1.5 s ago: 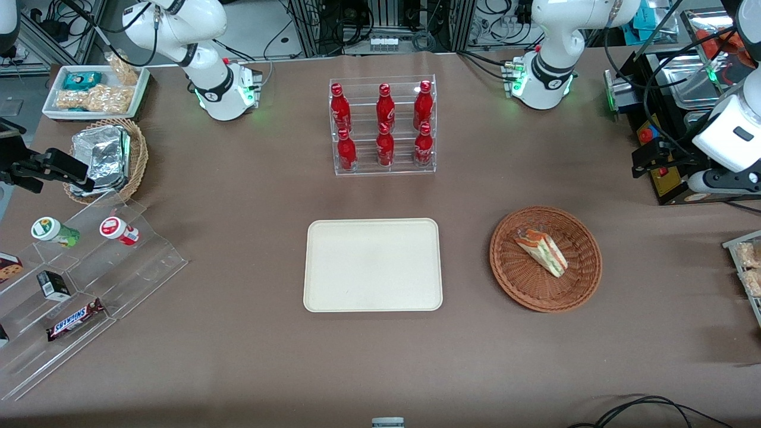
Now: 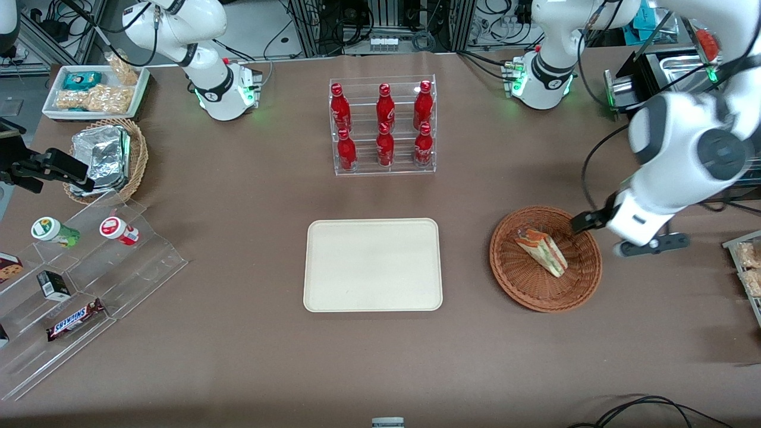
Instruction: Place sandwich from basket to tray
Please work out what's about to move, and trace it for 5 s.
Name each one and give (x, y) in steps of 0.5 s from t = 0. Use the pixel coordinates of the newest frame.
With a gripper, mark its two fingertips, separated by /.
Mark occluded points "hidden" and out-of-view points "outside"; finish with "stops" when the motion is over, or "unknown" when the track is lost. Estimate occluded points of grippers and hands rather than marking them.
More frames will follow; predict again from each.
wrapped triangular sandwich: (542, 252) (542, 252) (542, 252) (547, 244) (510, 253) (455, 257) (400, 261) (372, 263) stops
gripper: (578, 230)/(616, 224) (548, 250)/(570, 226) (534, 252)/(548, 227) (545, 240)/(551, 231) (509, 243)/(513, 240) (422, 255)/(427, 253) (380, 251)/(385, 250) (370, 246)/(377, 246) (352, 248)/(382, 242) (413, 237)/(453, 225) (494, 235)/(531, 220)

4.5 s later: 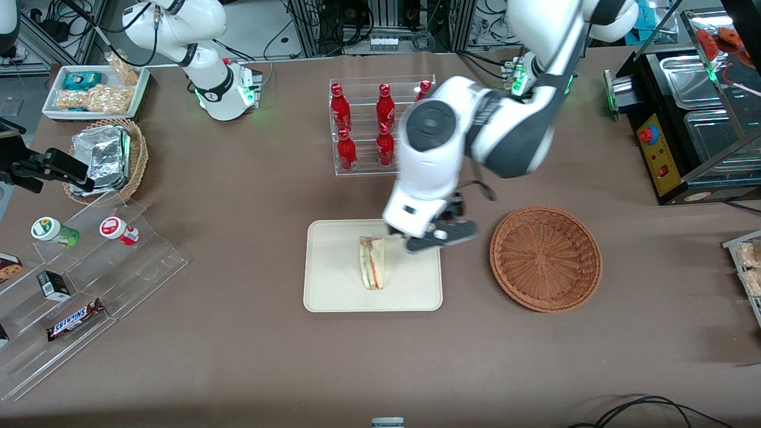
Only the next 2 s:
gripper: (405, 236)/(445, 224) (486, 237)/(523, 221) (570, 191)/(613, 184) (622, 175)/(668, 170) (638, 181)/(686, 177)

